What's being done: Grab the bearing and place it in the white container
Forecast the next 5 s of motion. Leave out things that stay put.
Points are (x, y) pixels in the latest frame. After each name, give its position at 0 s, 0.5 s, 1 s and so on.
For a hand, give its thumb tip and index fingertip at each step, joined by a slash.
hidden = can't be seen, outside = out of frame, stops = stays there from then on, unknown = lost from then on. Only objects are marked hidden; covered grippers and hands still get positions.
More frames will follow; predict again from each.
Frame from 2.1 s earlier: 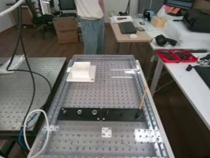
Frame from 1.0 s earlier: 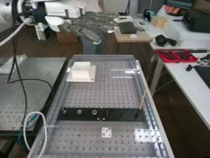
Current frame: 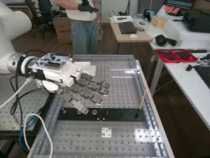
five-fingered robot hand: (82, 89)/(108, 86) (84, 99)/(103, 97) (87, 108)/(98, 108) (88, 111)/(96, 111) (89, 112)/(96, 110) (91, 113)/(98, 111) stops
human hand, black glove on the left: (92, 12)/(99, 10) (92, 15)/(99, 13) (93, 18)/(99, 17) (94, 20)/(99, 19) (94, 21)/(99, 20) (95, 21)/(99, 21) stops

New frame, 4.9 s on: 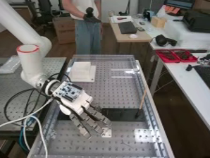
five-fingered robot hand: (93, 113)/(98, 111) (93, 113)/(97, 111) (93, 113)/(97, 111) (93, 113)/(97, 111) (92, 108)/(97, 106) (92, 101)/(98, 99) (92, 95)/(98, 92) (89, 85)/(95, 82) (82, 71)/(88, 69) (79, 62)/(85, 60) (82, 66)/(88, 64)
human hand, black glove on the left: (96, 22)/(99, 21) (96, 22)/(99, 21) (96, 22)/(99, 22) (97, 23)/(99, 22) (96, 20)/(98, 20) (95, 17)/(98, 16) (94, 15)/(97, 13) (91, 12)/(94, 11) (86, 9)/(89, 8) (85, 9)/(88, 8) (87, 12)/(91, 11)
human hand, bare on the right: (101, 31)/(101, 34) (101, 31)/(101, 34) (101, 31)/(101, 34) (101, 31)/(101, 34) (101, 31)/(101, 35) (101, 32)/(101, 35) (101, 32)/(101, 36) (98, 32)/(99, 36) (91, 32)/(92, 35) (87, 32)/(88, 35) (88, 31)/(89, 34)

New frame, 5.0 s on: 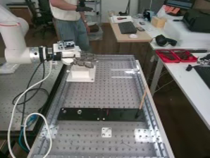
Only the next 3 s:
five-fingered robot hand: (82, 66)/(88, 64) (81, 70)/(93, 64) (85, 58)/(100, 48) (94, 32)/(115, 20) (99, 28)/(121, 13) (98, 29)/(121, 14) (94, 28)/(115, 14)
human hand, bare on the right: (88, 31)/(89, 34) (92, 32)/(95, 34) (116, 25)/(121, 25) (120, 27)/(126, 26) (121, 28)/(127, 27) (120, 27)/(125, 25) outside

